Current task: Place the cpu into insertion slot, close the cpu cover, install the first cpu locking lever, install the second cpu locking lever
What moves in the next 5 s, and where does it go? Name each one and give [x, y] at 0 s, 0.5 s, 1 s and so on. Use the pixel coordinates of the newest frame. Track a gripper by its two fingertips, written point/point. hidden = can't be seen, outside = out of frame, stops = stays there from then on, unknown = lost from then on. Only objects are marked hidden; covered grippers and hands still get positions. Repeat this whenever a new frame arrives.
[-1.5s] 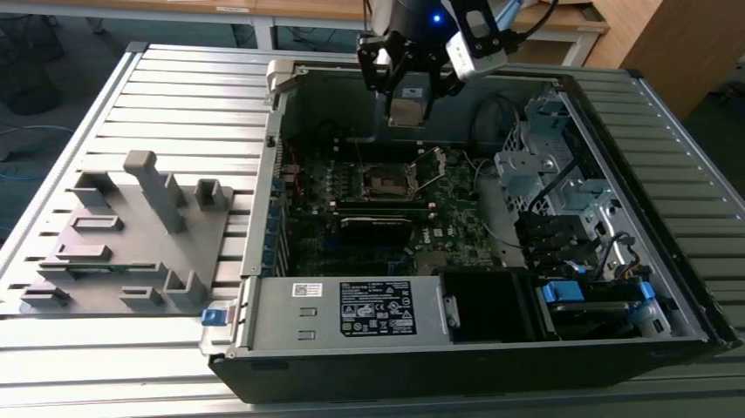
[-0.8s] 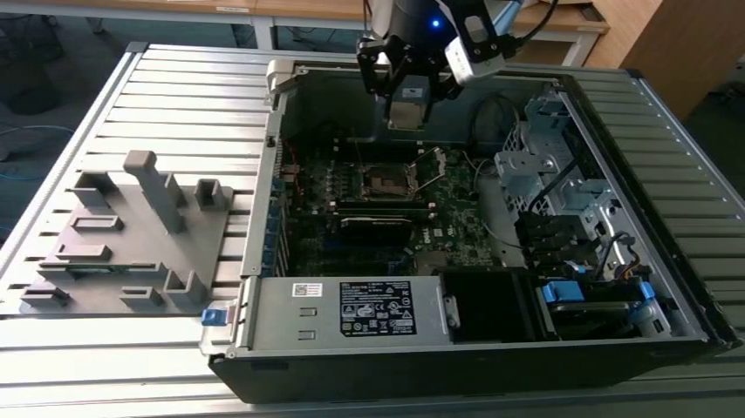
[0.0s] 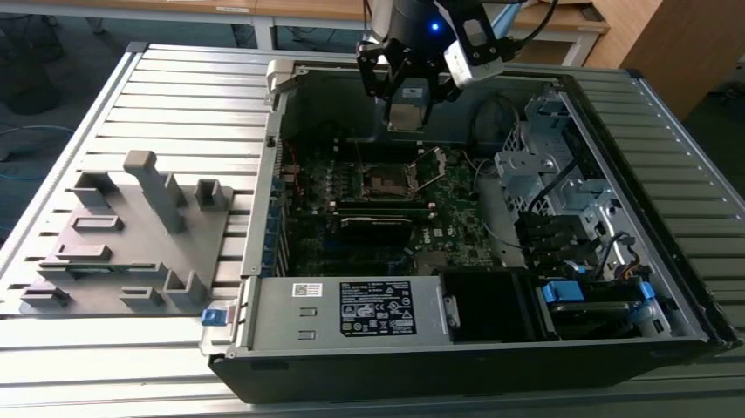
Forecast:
square silver CPU: [405, 117] [404, 119] [404, 120] [404, 121] [404, 121] [404, 123] [403, 126] [403, 128] [402, 131] stops
gripper: [421, 122]/[388, 121] [421, 122]/[388, 121] [421, 124]/[388, 123] [420, 125]/[388, 124] [420, 125]/[388, 124] [420, 126]/[388, 125] [420, 128]/[388, 127] [419, 131]/[387, 131] [418, 134]/[387, 134] stops

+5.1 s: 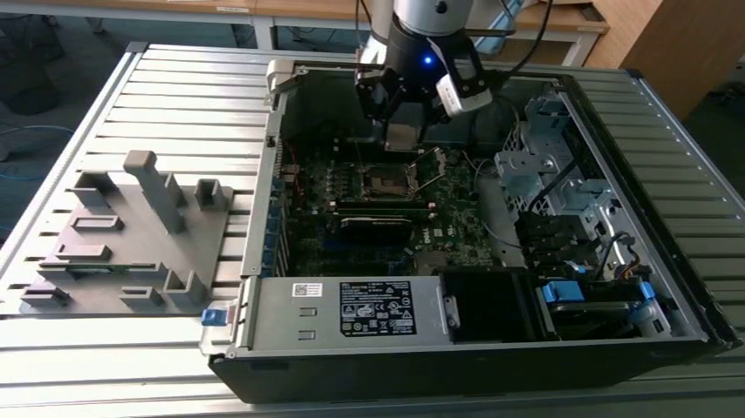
square silver CPU: [400, 137] [400, 140] [399, 143] [399, 145] [399, 147] [398, 149] stops
gripper: [417, 140]/[386, 140] [417, 143]/[386, 142] [416, 146]/[385, 146] [415, 148]/[385, 148] [415, 150]/[385, 149] [414, 153]/[385, 153] stops

